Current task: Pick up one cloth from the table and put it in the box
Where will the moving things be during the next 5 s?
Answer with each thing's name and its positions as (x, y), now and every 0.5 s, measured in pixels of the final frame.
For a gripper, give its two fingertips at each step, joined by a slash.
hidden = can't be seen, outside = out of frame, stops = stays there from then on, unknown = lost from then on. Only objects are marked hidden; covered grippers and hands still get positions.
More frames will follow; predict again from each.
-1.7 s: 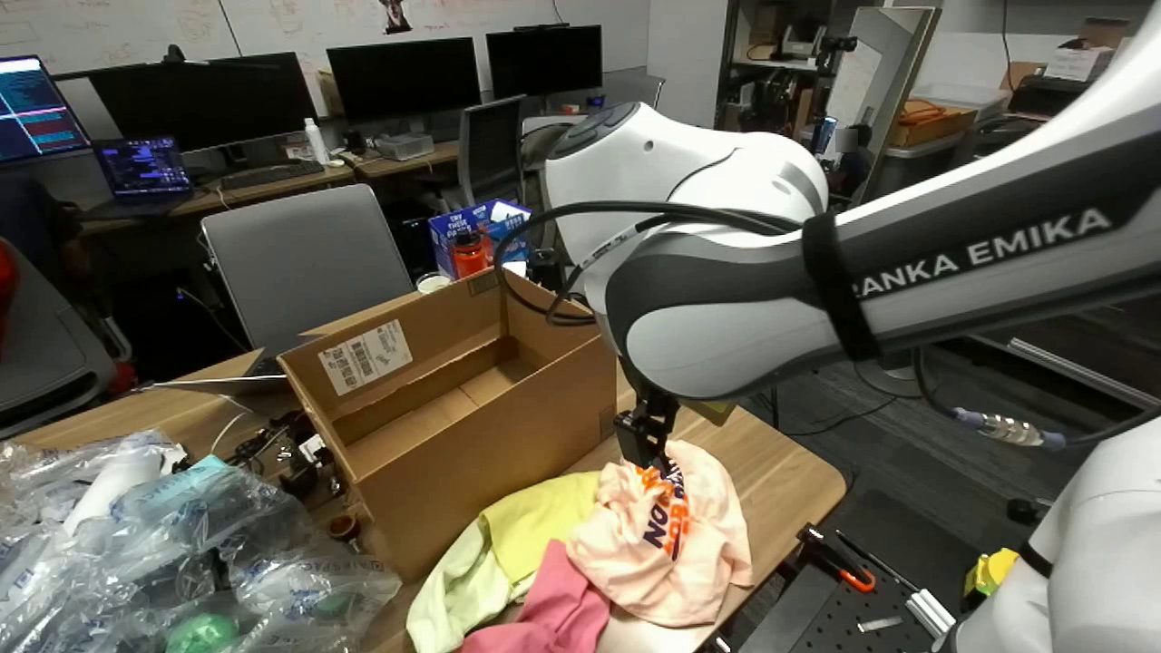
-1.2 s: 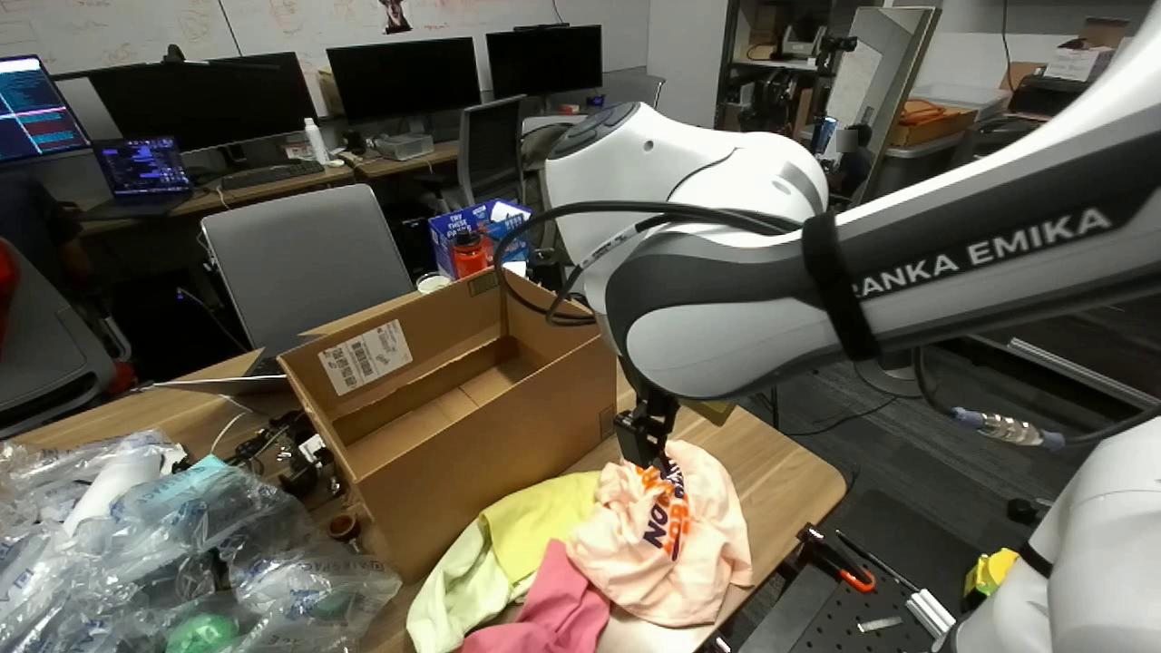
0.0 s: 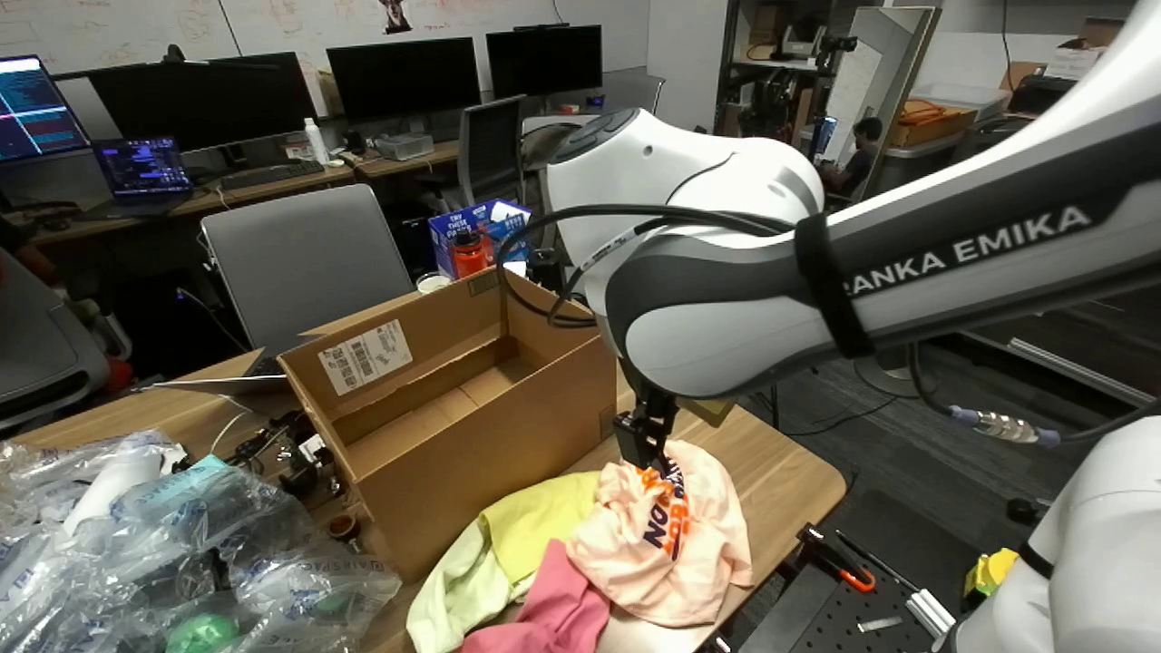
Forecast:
gripper: (704, 407)/(664, 464) (695, 392)/(651, 443) (703, 399)/(657, 445) (697, 419)/(653, 461) (691, 436)/(646, 473) (679, 433)/(633, 461) (682, 439)/(635, 465) (689, 467)/(643, 493) (675, 482)/(629, 506) (673, 486)/(627, 509) (675, 494)/(630, 516)

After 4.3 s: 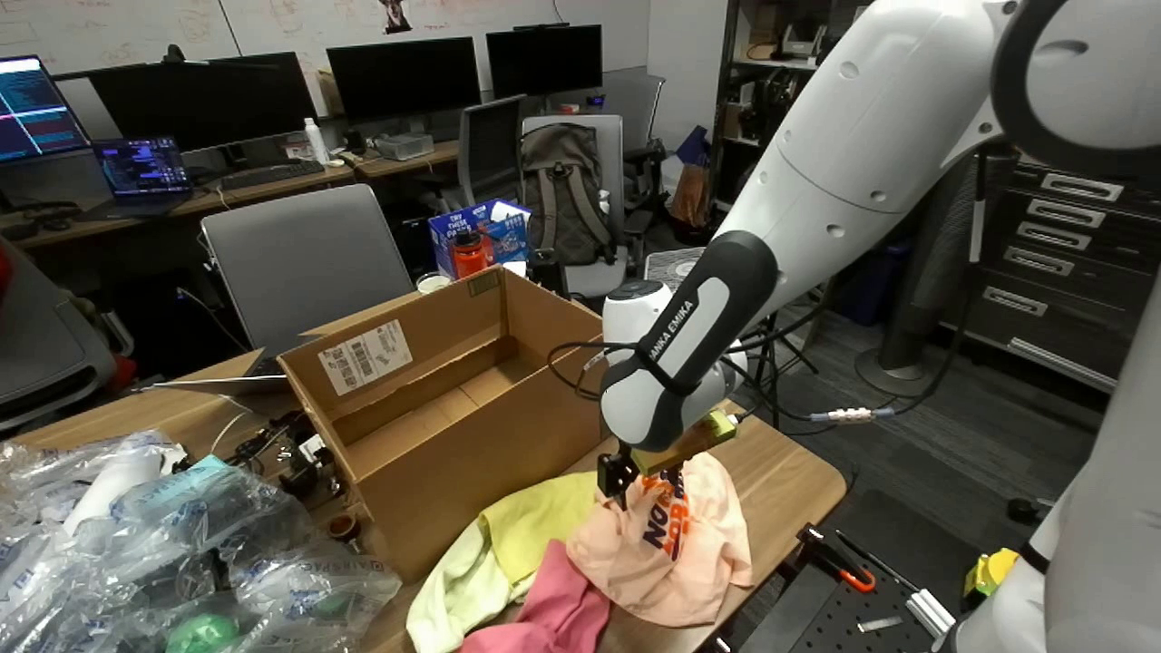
peach cloth with printed lettering: (664, 535) (664, 537) (664, 539) (664, 538) (664, 537) (664, 523) (658, 503) (636, 470) (612, 423) (590, 382) (565, 337)
gripper: (671, 483)/(625, 506) (676, 491)/(630, 514) (670, 497)/(626, 519) (656, 501)/(632, 513) (644, 494)/(641, 495) (636, 457)/(633, 459) (638, 430)/(635, 432) (633, 392)/(630, 394) (613, 340)/(609, 343) (589, 294)/(585, 297) (567, 234)/(562, 237)

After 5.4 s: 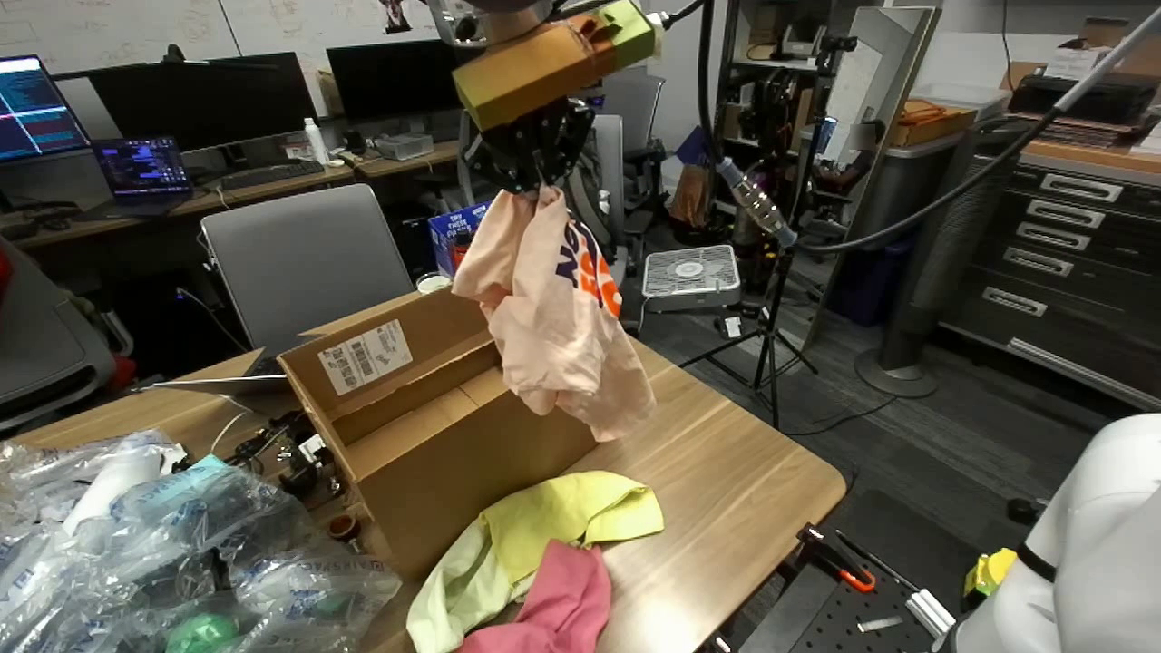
peach cloth with printed lettering: (550, 312) (526, 306) (502, 300) (479, 293) (458, 287) (445, 280) (441, 274) (437, 265) (429, 257) (416, 255) (402, 252)
gripper: (554, 205)/(549, 207) (534, 182)/(529, 185) (505, 173)/(499, 176) (473, 193)/(468, 196) (444, 186)/(439, 189) (435, 161)/(430, 164) (429, 156)/(424, 158) (424, 153)/(419, 155) (412, 142)/(408, 143) (394, 146)/(389, 148) (384, 146)/(379, 148)

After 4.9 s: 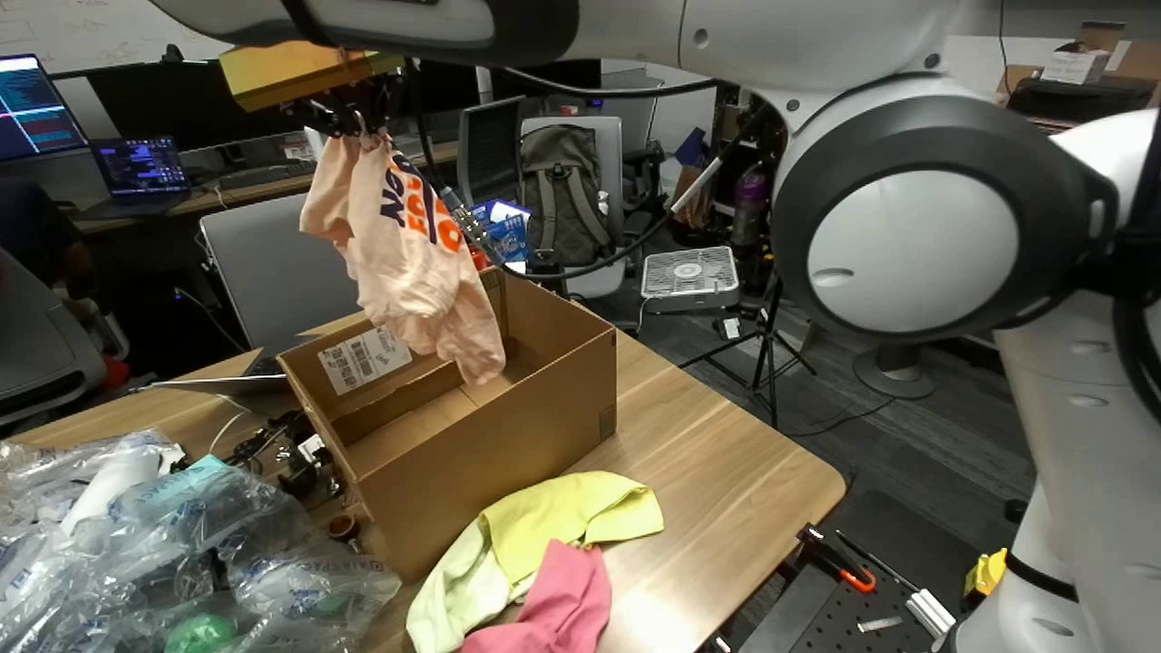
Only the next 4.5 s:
peach cloth with printed lettering: (404, 252) (394, 252) (390, 252) (428, 387) (441, 432) stops
gripper: (386, 146)/(381, 148) (380, 151)/(375, 153) (379, 153)/(374, 154) (399, 143)/(356, 157) (413, 132)/(345, 156) (409, 130)/(338, 157) (412, 130)/(340, 163) (441, 124)/(371, 163) (501, 130)/(438, 172) (554, 160)/(497, 204)

